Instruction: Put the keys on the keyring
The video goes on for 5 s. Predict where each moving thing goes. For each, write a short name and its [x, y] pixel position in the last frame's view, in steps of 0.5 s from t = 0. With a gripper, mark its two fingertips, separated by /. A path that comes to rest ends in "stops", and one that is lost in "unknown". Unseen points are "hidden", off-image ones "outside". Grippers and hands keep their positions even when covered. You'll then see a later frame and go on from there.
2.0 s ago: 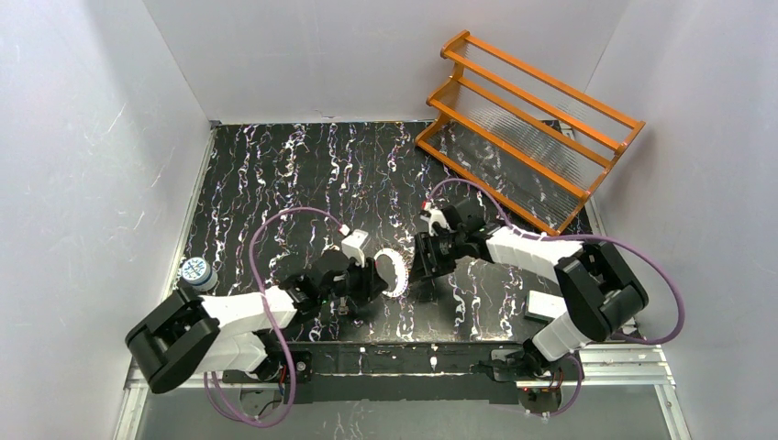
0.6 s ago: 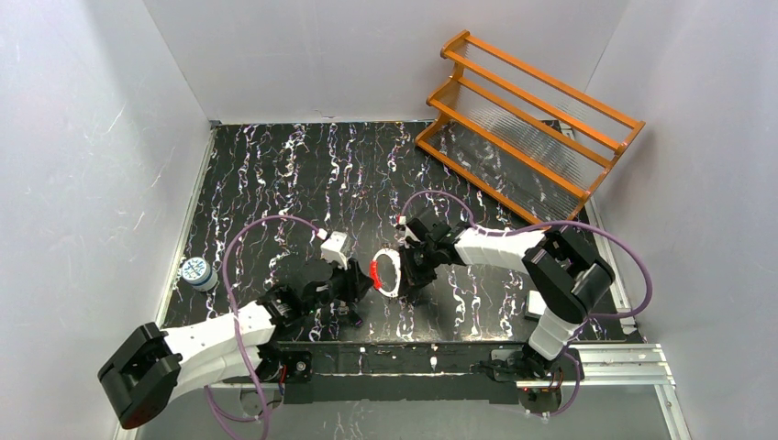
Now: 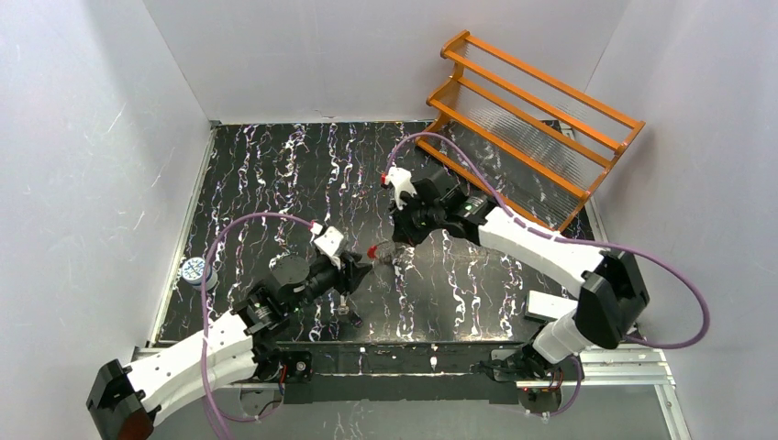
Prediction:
large metal keyring with red handle: [388, 253] [402, 268] [406, 286] [405, 297] [402, 300] [395, 295] [385, 294] [383, 290] stops
robot's left gripper: [364, 258]/[372, 264] [376, 255]/[382, 262] [385, 271]/[389, 279] [393, 280]/[394, 285] [395, 281]/[395, 283] [394, 280]/[394, 280] [384, 276]/[384, 276] [381, 275]/[381, 275] [381, 272]/[381, 272] [385, 266]/[385, 266] [384, 265]/[384, 265]
robot's right gripper: [394, 238]/[394, 238] [399, 255]/[399, 255] [397, 277]/[397, 277] [394, 281]/[394, 281] [394, 281]/[394, 281] [394, 284]/[394, 278] [400, 283]/[405, 245] [399, 284]/[402, 249] [398, 285]/[399, 256] [391, 275]/[390, 264] [387, 271]/[387, 261]

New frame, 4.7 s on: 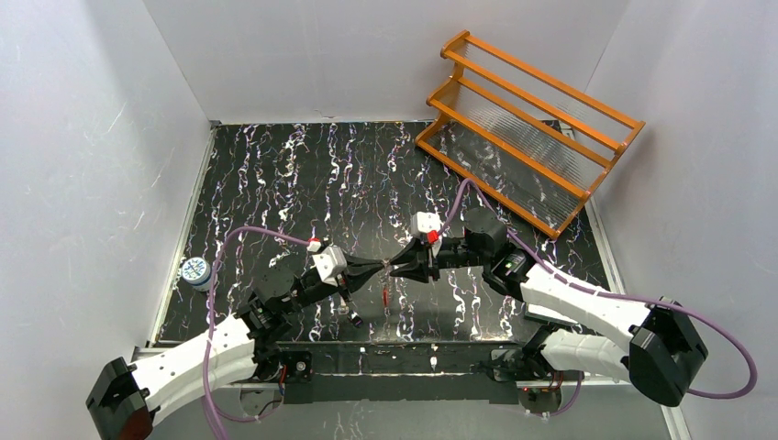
large metal keyring with red handle: [385, 284] [384, 286] [390, 286] [392, 287] [390, 285] [380, 278] [352, 261] [324, 255] [305, 258] stops
robot's left gripper: [384, 264]/[384, 264] [385, 265]/[385, 265] [382, 264]/[384, 269] [387, 266]/[389, 271] [391, 270]/[391, 270] [383, 263]/[383, 263] [345, 245]/[345, 245] [303, 237]/[303, 237] [291, 244]/[291, 244] stops
robot's right gripper: [389, 273]/[389, 262] [387, 267]/[387, 263] [388, 265]/[388, 265] [392, 269]/[392, 269] [392, 270]/[392, 270] [391, 279]/[393, 241] [384, 252]/[402, 225] [371, 290]/[378, 271] [353, 315]/[357, 298] [347, 312]/[350, 299] [342, 311]/[343, 307]

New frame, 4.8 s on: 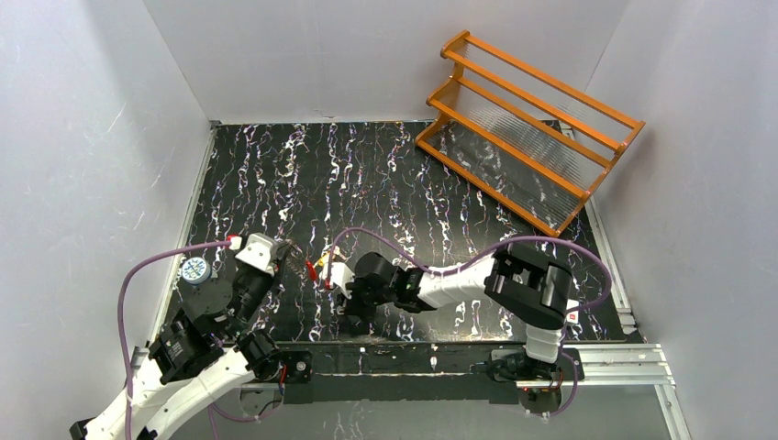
large metal keyring with red handle: [301, 261] [314, 262] [327, 262] [370, 276] [378, 279] [382, 283] [379, 286] stops
key with black tag: [348, 312] [370, 289] [392, 265] [397, 258] [389, 275] [384, 275] [380, 270] [379, 272] [378, 273] [376, 278] [374, 280]
robot's left gripper: [290, 244]/[290, 244] [290, 244]/[290, 244] [305, 246]/[305, 246] [360, 262]/[360, 262] [372, 264]/[372, 264] [372, 267]/[372, 267] stops
robot's right gripper: [344, 312]/[345, 305] [344, 307]/[344, 307] [384, 261]/[384, 261] [395, 249]/[395, 249] [389, 267]/[389, 267] [382, 267]/[382, 267] [378, 263]/[378, 263] [377, 261]/[377, 261] [377, 263]/[377, 263] [376, 270]/[376, 270] [379, 274]/[384, 256]

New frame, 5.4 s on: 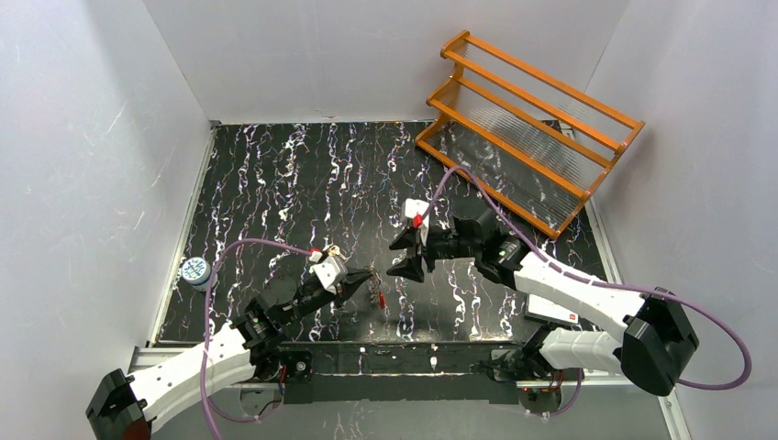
robot's right gripper: [386, 272]/[389, 248] [379, 276]/[378, 261] [377, 278]/[376, 270] [378, 274]/[378, 274] [383, 269]/[383, 269] [379, 274]/[379, 274] [379, 275]/[379, 275] [380, 276]/[380, 276] [381, 275]/[381, 257] [385, 268]/[382, 256] [381, 271]/[379, 265]

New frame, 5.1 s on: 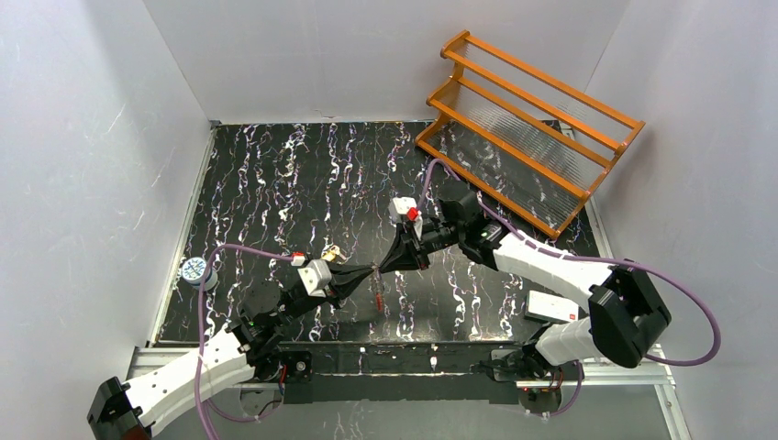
large metal keyring with red handle: [378, 289] [377, 290] [376, 291] [376, 291] [378, 290] [388, 286] [390, 300] [389, 299] [387, 301] [385, 300] [382, 296]
key with black tag: [376, 278] [376, 280] [376, 280] [376, 279] [377, 278] [387, 275] [390, 289] [390, 290] [388, 291] [387, 290] [382, 283]
robot's left gripper: [373, 268]/[373, 268] [373, 269]/[373, 269] [374, 270]/[374, 270] [375, 270]/[375, 270] [373, 266]/[375, 270] [374, 263]/[377, 270] [381, 265]/[385, 274] [384, 274]/[387, 283] [388, 283]/[388, 283] [384, 281]/[384, 281] [380, 275]/[380, 275]
robot's right gripper: [380, 269]/[379, 268] [380, 273]/[379, 271] [385, 272]/[382, 256] [377, 277]/[375, 267] [376, 271]/[376, 271] [385, 267]/[385, 267] [388, 282]/[388, 282] [386, 284]/[386, 284] [388, 284]/[388, 284] [385, 291]/[384, 273] [387, 275]/[387, 255]

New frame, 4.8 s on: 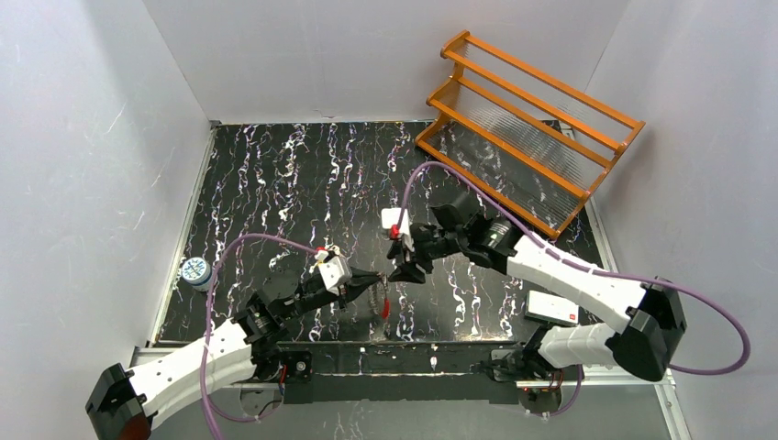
large metal keyring with red handle: [382, 298] [383, 291] [383, 291] [385, 289] [388, 283] [386, 284] [379, 296] [385, 300] [381, 293] stops
robot's left gripper: [380, 277]/[380, 277] [379, 273]/[379, 273] [380, 274]/[380, 274] [381, 274]/[381, 274] [377, 269]/[381, 276] [374, 262]/[378, 271] [379, 276]/[380, 278] [382, 278]/[382, 278] [373, 274]/[373, 274] stops
robot's right gripper: [387, 280]/[386, 258] [389, 269]/[387, 255] [386, 277]/[382, 262] [382, 272]/[382, 269] [383, 267]/[383, 267] [381, 269]/[381, 269] [380, 279]/[380, 279] [382, 281]/[382, 278] [385, 270]/[385, 249] [382, 264]/[379, 250] [374, 269]/[373, 262]

